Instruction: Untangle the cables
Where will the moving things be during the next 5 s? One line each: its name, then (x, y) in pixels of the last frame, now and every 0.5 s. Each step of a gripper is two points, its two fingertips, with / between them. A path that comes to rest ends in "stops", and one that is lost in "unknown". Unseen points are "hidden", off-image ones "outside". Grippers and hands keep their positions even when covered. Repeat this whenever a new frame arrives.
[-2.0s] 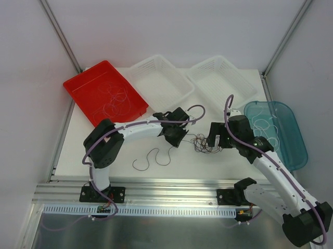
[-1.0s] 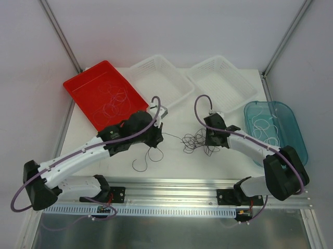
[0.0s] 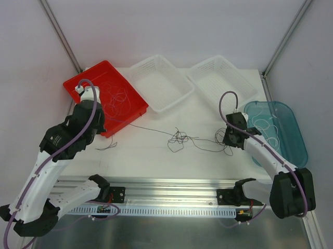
thin purple cable: (143, 136) (151, 147) (159, 150) (159, 150) (159, 150) (159, 150) (137, 141) (122, 139) (142, 129) (152, 95) (156, 66)
thin purple cable: (193, 141) (194, 147) (193, 148) (193, 147) (192, 147) (190, 146) (216, 140) (222, 144) (213, 149) (210, 148) (210, 148)
thin dark brown cable: (209, 142) (204, 146) (201, 147) (198, 147) (198, 147) (196, 147) (219, 144) (227, 146) (220, 148) stops
thin dark brown cable: (223, 141) (214, 145) (209, 146) (207, 146) (207, 146) (206, 146) (226, 149) (233, 150) stops
robot's left gripper: (98, 120)/(99, 120) (132, 136)/(133, 136) (140, 139)/(141, 139) (140, 139)/(140, 139) (141, 141)/(141, 141) (140, 142)/(140, 142) (114, 128)/(114, 128) (106, 124)/(106, 124) (133, 105)/(133, 105) (146, 57)/(146, 57) (154, 31)/(154, 31)
robot's right gripper: (227, 142)/(228, 142) (217, 137)/(227, 138) (189, 140)/(197, 139) (185, 146)/(190, 146) (183, 143)/(187, 143) (184, 146)/(185, 146) (215, 134)/(215, 134) (224, 138)/(224, 138) (205, 144)/(218, 145) (207, 145)/(223, 146) (209, 146)/(225, 146)

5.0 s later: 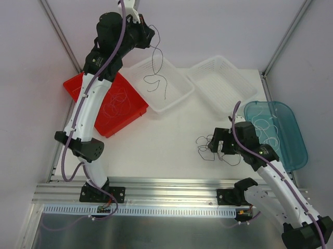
thin purple cable: (156, 66) (162, 77) (160, 89) stops
thin purple cable: (210, 148) (210, 148) (210, 148) (210, 148) (208, 148) (190, 148) (190, 148) (190, 148) (186, 146) (158, 140) (127, 124)
thin dark brown cable: (218, 148) (218, 148) (218, 148) (218, 148) (216, 148) (202, 146) (202, 145) (202, 145) (202, 145) (200, 144) (208, 144)
robot's left gripper: (154, 31)/(154, 31) (157, 40)/(159, 41) (151, 68)/(167, 70) (162, 109)/(178, 115) (160, 150)/(176, 155) (155, 152)/(171, 156) (168, 153)/(183, 157) (178, 153)/(189, 157) (181, 153)/(181, 154) (153, 142)/(153, 142) (113, 127)/(114, 127)
robot's right gripper: (209, 146)/(225, 146) (209, 147)/(225, 148) (211, 148)/(228, 148) (216, 147)/(233, 150) (207, 150)/(218, 152) (192, 150)/(196, 151) (196, 148)/(201, 149) (197, 148)/(201, 149) (200, 149)/(201, 149) (212, 148)/(212, 148) (216, 148)/(216, 148)

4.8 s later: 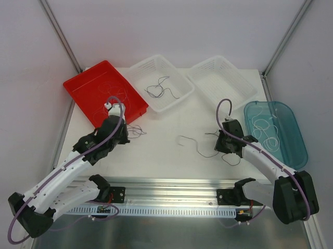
thin purple cable: (133, 132) (119, 114) (146, 89) (158, 85) (155, 95) stops
thin dark brown cable: (202, 145) (215, 144) (213, 144) (212, 144) (214, 139) (220, 114) (224, 84) (224, 88) (224, 96) stops
robot's left gripper: (127, 133)/(128, 133) (113, 120)/(113, 120) (142, 87)/(142, 88) (152, 78)/(157, 79) (132, 81)/(151, 84) (119, 123)/(137, 127) (120, 129)/(137, 134) (119, 129)/(137, 134) stops
robot's right gripper: (216, 148)/(216, 148) (215, 149)/(215, 149) (213, 150)/(213, 150) (211, 150)/(211, 150) (212, 144)/(212, 144) (219, 111)/(219, 111) (229, 80)/(229, 80) (222, 76)/(235, 75) (223, 104)/(242, 106) (218, 143)/(237, 147) (220, 144)/(233, 148)

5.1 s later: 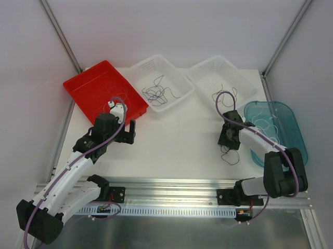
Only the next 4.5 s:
thin dark brown cable: (229, 150) (217, 133) (218, 104) (220, 98) (222, 92) (222, 90) stops
robot's left gripper: (116, 129)/(135, 133) (117, 129)/(135, 134) (117, 129)/(135, 134) (117, 129)/(135, 134) (117, 130)/(135, 134) (116, 128)/(135, 133) (101, 131)/(121, 133) (79, 154)/(98, 156) (74, 168)/(93, 166) (71, 170)/(90, 168)
robot's right gripper: (222, 145)/(230, 148) (215, 132)/(215, 132) (224, 88)/(224, 88) (233, 69)/(233, 69) (220, 82)/(238, 79) (234, 90)/(255, 91) (257, 128)/(281, 132) (264, 165)/(288, 169) (260, 172)/(283, 175) (260, 173)/(283, 176)

